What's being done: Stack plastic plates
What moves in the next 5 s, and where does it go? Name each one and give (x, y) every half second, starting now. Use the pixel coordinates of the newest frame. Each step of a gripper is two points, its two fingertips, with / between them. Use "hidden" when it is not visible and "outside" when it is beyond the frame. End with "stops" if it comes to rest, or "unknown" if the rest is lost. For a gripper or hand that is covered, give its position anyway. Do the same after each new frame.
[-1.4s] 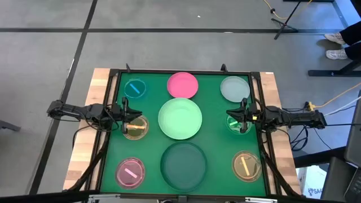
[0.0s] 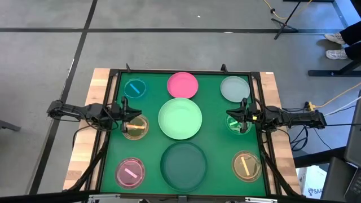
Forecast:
robot's right gripper: (227, 112)/(227, 112) (229, 109)/(229, 108) (225, 108)/(225, 107) (214, 112)/(214, 111) (199, 125)/(199, 125) (191, 133)/(191, 131) (197, 148)/(198, 141) (197, 149)/(199, 143) (196, 151)/(198, 146) (196, 149)/(196, 149) (194, 140)/(194, 140)

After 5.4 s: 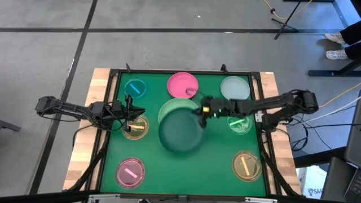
dark green plate: (181, 130) (180, 117) (180, 118) (180, 120) (180, 121) stops
robot's right gripper: (192, 111)/(192, 110) (191, 101)/(191, 100) (191, 100)/(191, 100) (191, 102)/(193, 101) (196, 103)/(198, 99) (214, 118)/(216, 114) (219, 110)/(222, 106) (204, 92)/(208, 88) (197, 86)/(201, 85) (195, 86)/(198, 84) (196, 85)/(198, 84)

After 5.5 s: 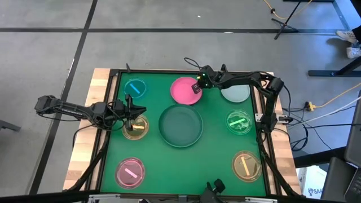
bright pink plate: (186, 91) (188, 86) (186, 99) (183, 111) (181, 122) (179, 126) stops
pale grey-blue plate: (235, 89) (235, 89) (235, 89) (235, 89) (235, 89) (235, 89) (235, 89) (235, 89) (235, 89) (228, 88) (216, 87)
robot's right gripper: (198, 82)/(198, 82) (199, 75)/(199, 75) (194, 86)/(194, 86) (184, 104)/(184, 104) (182, 110)/(182, 110) (184, 106)/(186, 101) (207, 96)/(210, 91) (220, 92)/(224, 89) (221, 95)/(225, 92) (222, 95)/(223, 95) (214, 94)/(214, 94)

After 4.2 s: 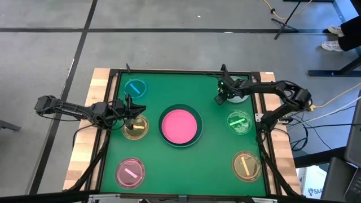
pale grey-blue plate: (235, 89) (223, 88) (211, 87) (197, 95) (185, 110) (181, 122) stops
robot's right gripper: (221, 96)/(225, 94) (222, 95)/(222, 95) (208, 95)/(208, 95) (194, 107)/(194, 107) (188, 126)/(188, 126) (186, 135)/(186, 135) (186, 136)/(185, 135) (188, 136)/(187, 130) (206, 128)/(206, 122) (220, 112)/(222, 106) (225, 105)/(227, 100)

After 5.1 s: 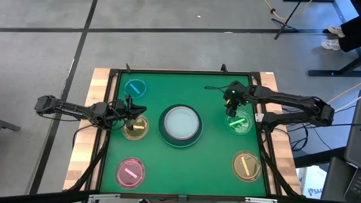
translucent green plate: (239, 122) (239, 122) (239, 122) (239, 122) (238, 123) (233, 121) (223, 117) (216, 117) (211, 117) (193, 114) (178, 115)
robot's right gripper: (225, 105)/(227, 101) (226, 110)/(228, 105) (233, 114)/(234, 109) (233, 116)/(234, 111) (232, 114)/(232, 112) (231, 112)/(231, 111) (223, 105)/(223, 105) (218, 106)/(218, 106) (215, 105)/(215, 105) (197, 101)/(197, 101) (183, 104)/(183, 104)

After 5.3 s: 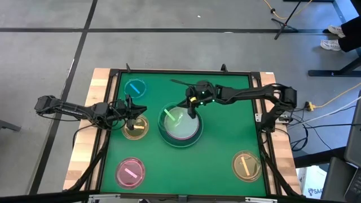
translucent green plate: (172, 116) (170, 117) (179, 121) (180, 120) (183, 123) stops
robot's left gripper: (147, 108)/(147, 109) (147, 108)/(147, 109) (147, 108)/(147, 109) (147, 108)/(147, 109) (146, 105)/(146, 106) (150, 105)/(151, 110) (150, 119)/(151, 124) (142, 134)/(143, 139) (139, 137)/(140, 143) (139, 138)/(139, 141) (140, 138)/(140, 138)
robot's right gripper: (179, 105)/(179, 105) (177, 107)/(177, 107) (184, 111)/(184, 111) (185, 109)/(186, 106) (186, 125)/(185, 119) (191, 145)/(188, 138) (198, 141)/(195, 134) (196, 145)/(193, 139) (194, 142)/(192, 136) (193, 140)/(192, 134) (193, 140)/(192, 133)

